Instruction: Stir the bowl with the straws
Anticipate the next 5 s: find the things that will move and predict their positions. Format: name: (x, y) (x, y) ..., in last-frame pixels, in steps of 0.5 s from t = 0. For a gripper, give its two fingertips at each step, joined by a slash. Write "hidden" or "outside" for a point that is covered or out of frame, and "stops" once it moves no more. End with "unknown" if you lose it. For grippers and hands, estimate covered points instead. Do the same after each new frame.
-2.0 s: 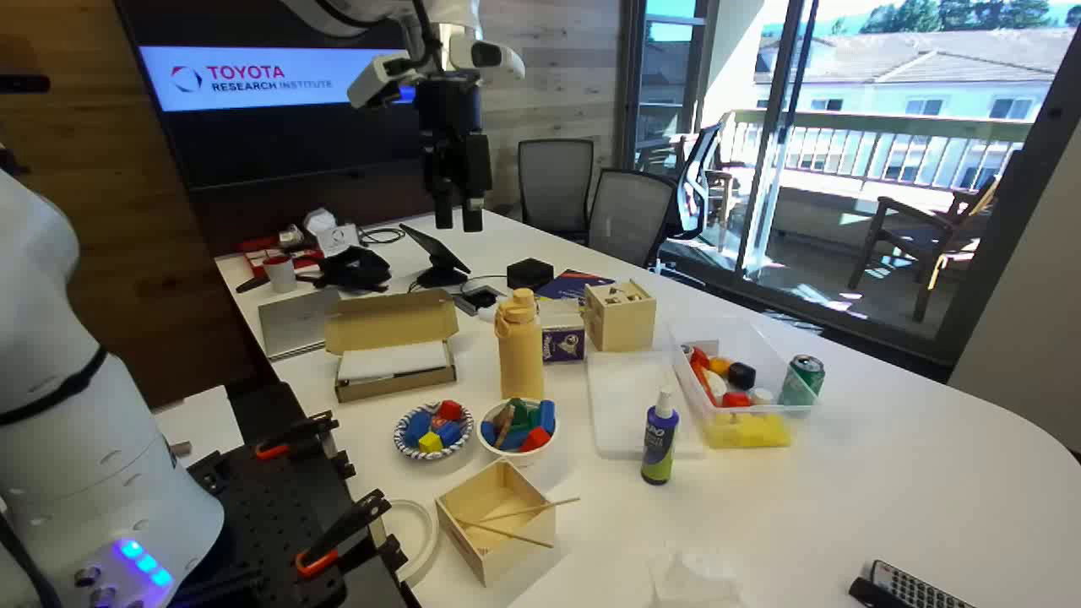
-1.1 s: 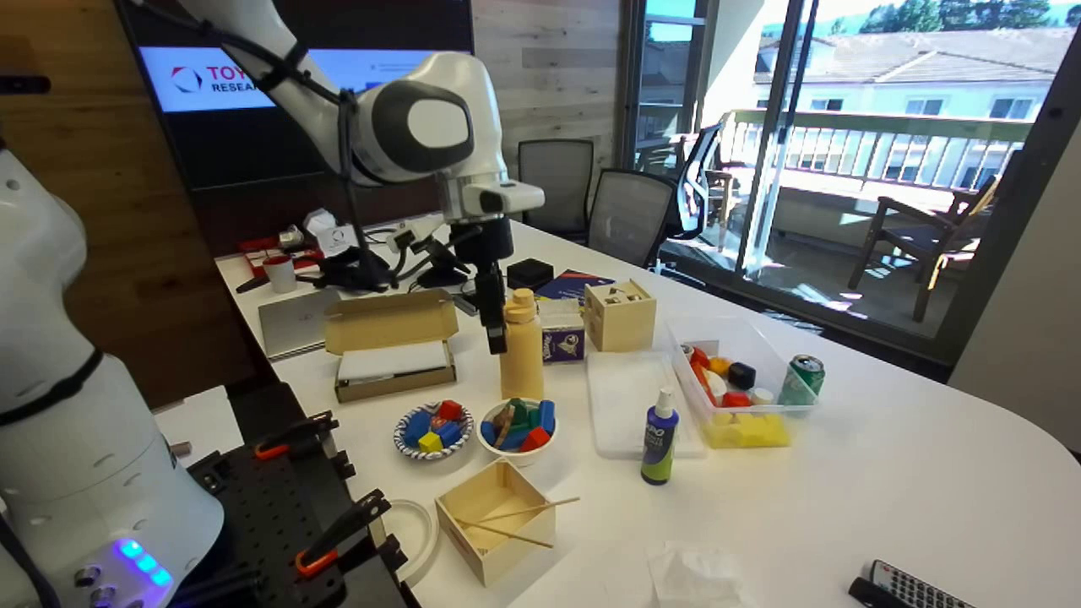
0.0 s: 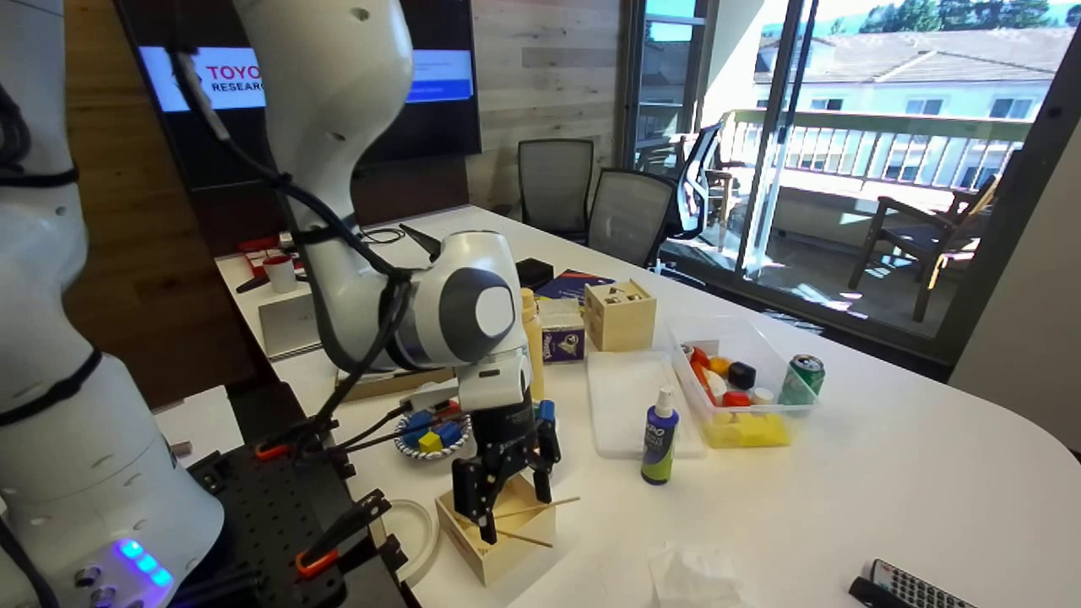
gripper: (495, 536)/(543, 498) (500, 552)/(545, 520) (505, 533)/(546, 497) (517, 511)/(555, 474) (518, 519)/(555, 481) (526, 527)/(562, 491) (530, 524)/(564, 490) (527, 531)/(563, 499) (524, 540)/(561, 508) (518, 537)/(555, 507) (516, 526)/(554, 501)

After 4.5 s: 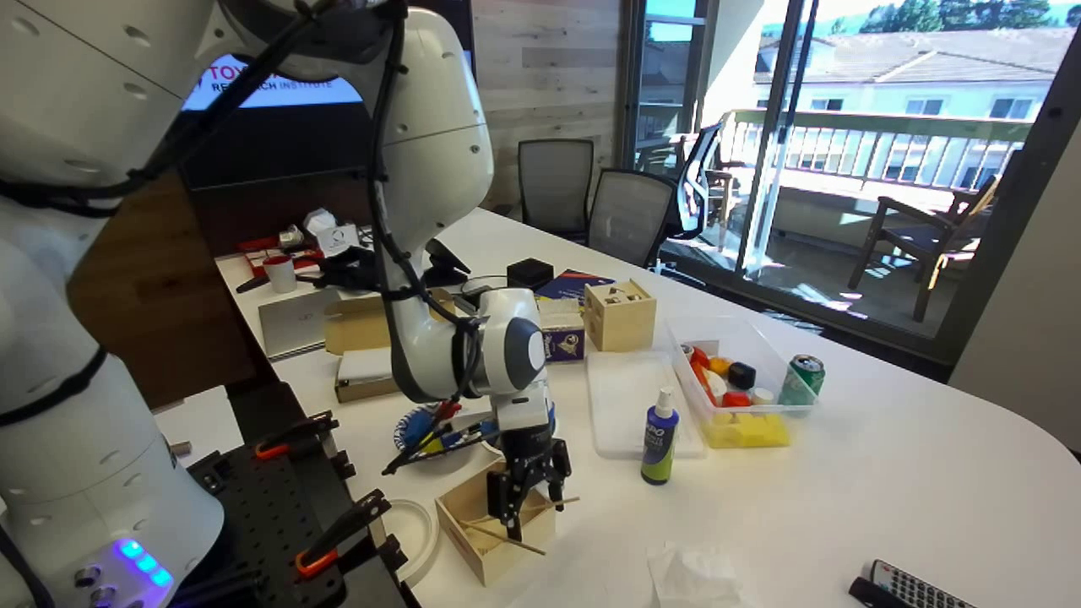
tan straw: (524, 510) (523, 512) (522, 513) (522, 515) (521, 516) (518, 521) (515, 526) (512, 530) (504, 528) (513, 508) (526, 444)
tan straw: (503, 537) (503, 538) (502, 538) (502, 539) (502, 539) (502, 539) (502, 539) (502, 539) (504, 531) (513, 511) (526, 446)
gripper: (519, 537)/(556, 507) (516, 527)/(554, 502) (518, 518)/(556, 496) (520, 533)/(561, 511) (520, 538)/(561, 517) (508, 553)/(551, 532) (505, 571)/(553, 551) (514, 577)/(542, 565) (529, 567)/(532, 565) (540, 546)/(542, 544) (564, 460)/(566, 458)

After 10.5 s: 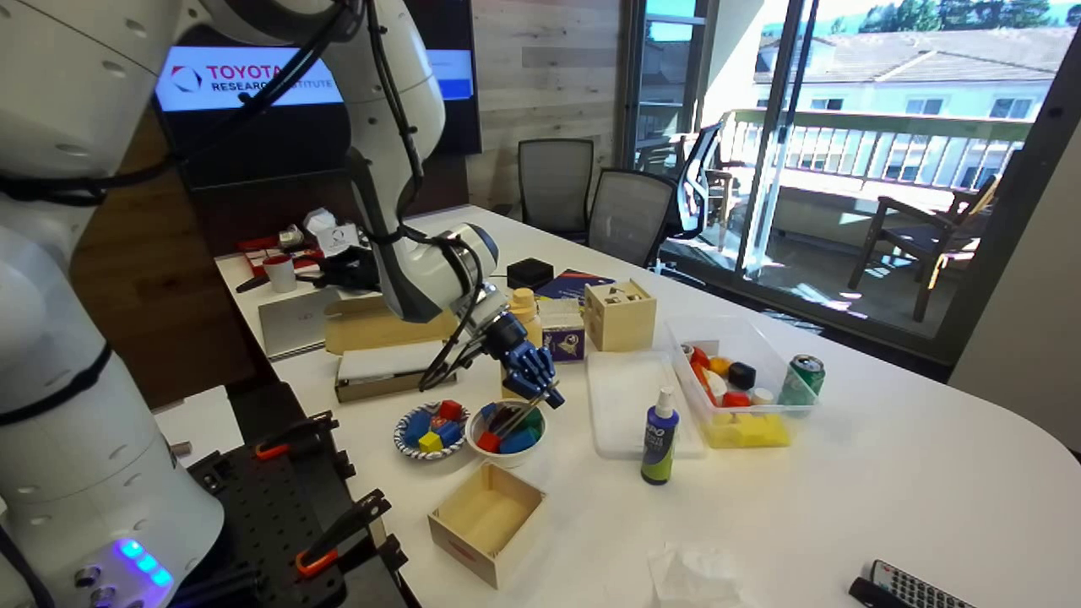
tan straw: (525, 412) (525, 422) (532, 416) (530, 408) (522, 417) (516, 432) (512, 459) (521, 482) (530, 505) (533, 518) (524, 515)
tan straw: (522, 412) (525, 420) (529, 417) (525, 418) (519, 440) (515, 454) stops
gripper: (557, 406)/(558, 404) (559, 427)/(560, 425) (568, 425)/(570, 423) (567, 418)/(568, 417) (561, 429)/(563, 428) (554, 454)/(556, 452) (553, 476)/(555, 474) (556, 506)/(558, 504) (566, 523)/(567, 522) (560, 530)/(573, 520) (550, 529)/(583, 502)

